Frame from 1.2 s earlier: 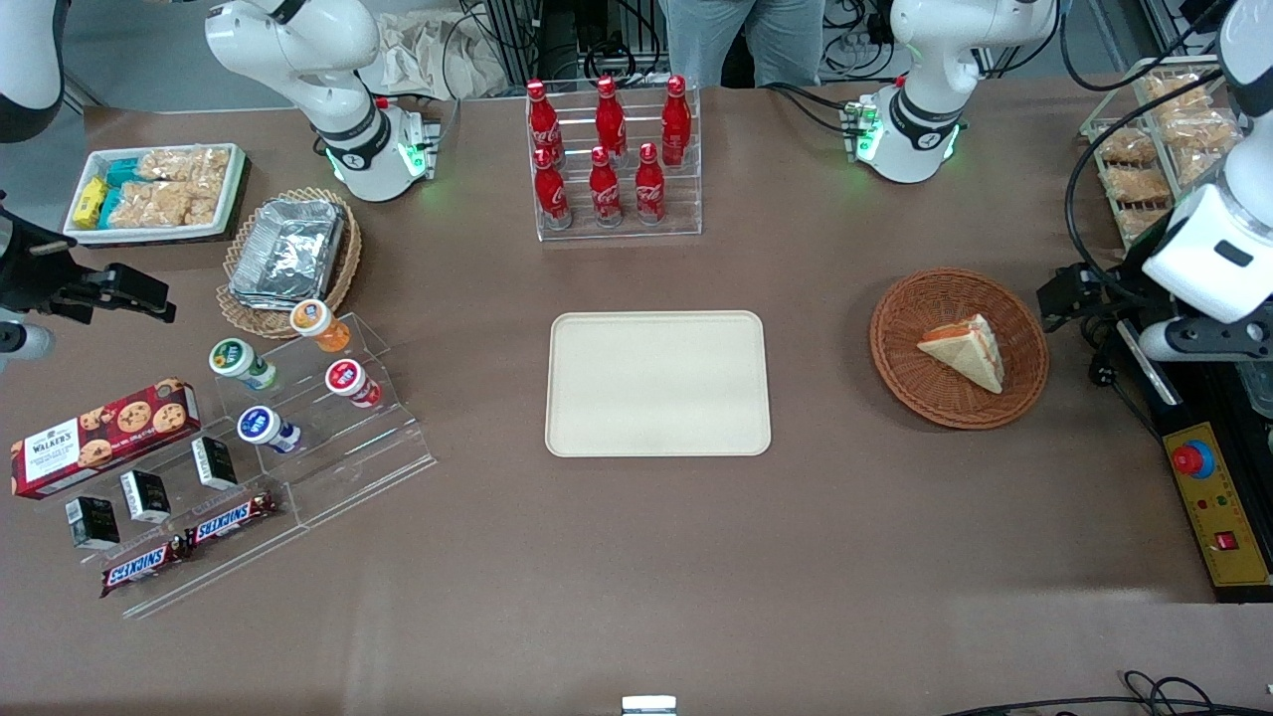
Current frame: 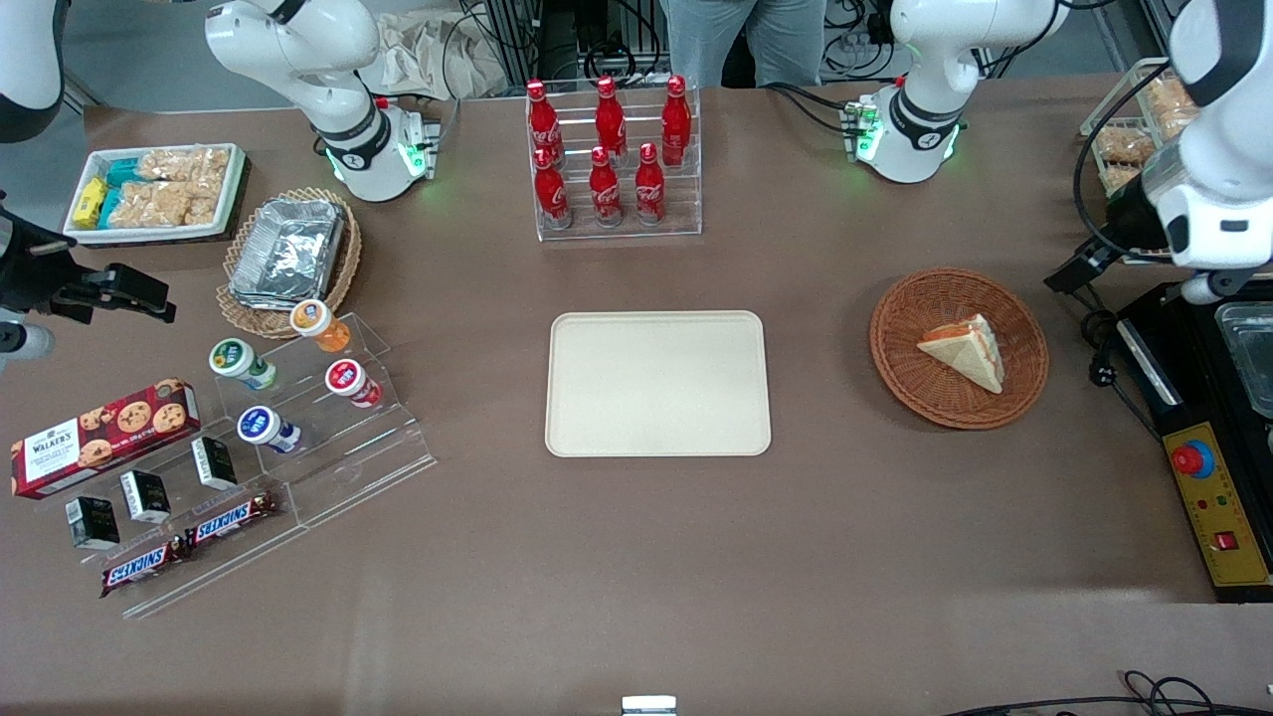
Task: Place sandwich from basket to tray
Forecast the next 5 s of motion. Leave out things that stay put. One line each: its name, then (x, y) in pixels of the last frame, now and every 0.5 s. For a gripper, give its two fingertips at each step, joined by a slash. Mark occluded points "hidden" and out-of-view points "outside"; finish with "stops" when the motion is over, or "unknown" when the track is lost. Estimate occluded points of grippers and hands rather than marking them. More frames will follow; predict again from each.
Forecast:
triangular sandwich: (967, 352) (967, 352) (967, 352) (967, 352) (972, 348) (957, 332) (843, 354) (758, 386) (745, 392) stops
gripper: (1054, 287)/(1101, 242) (1013, 322)/(1045, 275) (968, 345)/(995, 303) (956, 358)/(981, 319) (955, 359)/(969, 338) (984, 315)/(996, 303) (807, 324)/(823, 319) (745, 361)/(759, 361) (738, 362)/(753, 363) (721, 371)/(771, 373) (822, 344)/(893, 344)

